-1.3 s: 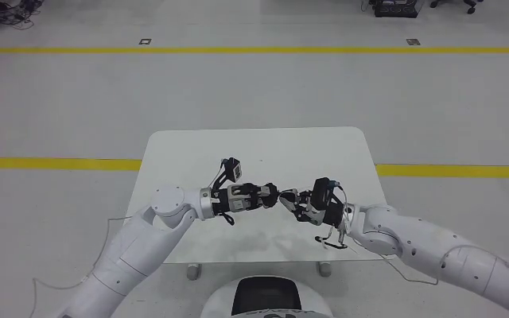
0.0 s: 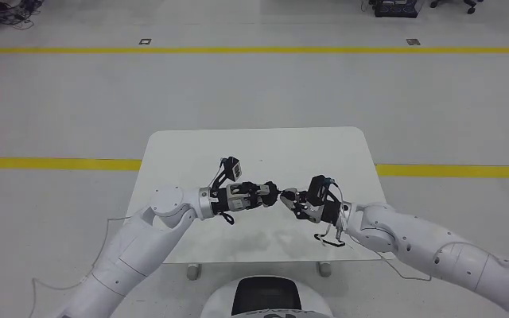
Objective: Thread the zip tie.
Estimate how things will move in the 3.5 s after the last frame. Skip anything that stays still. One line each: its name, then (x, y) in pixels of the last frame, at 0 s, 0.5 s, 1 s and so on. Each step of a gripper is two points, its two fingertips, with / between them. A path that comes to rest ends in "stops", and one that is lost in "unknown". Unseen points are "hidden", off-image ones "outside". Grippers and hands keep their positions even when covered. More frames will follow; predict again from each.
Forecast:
robot's right gripper: (279, 197)/(279, 197) (279, 197)/(279, 197) (279, 197)/(280, 197) (281, 195)/(282, 194) (278, 204)/(288, 183) (290, 203)/(310, 170) (293, 199)/(314, 166) (299, 191)/(323, 161)

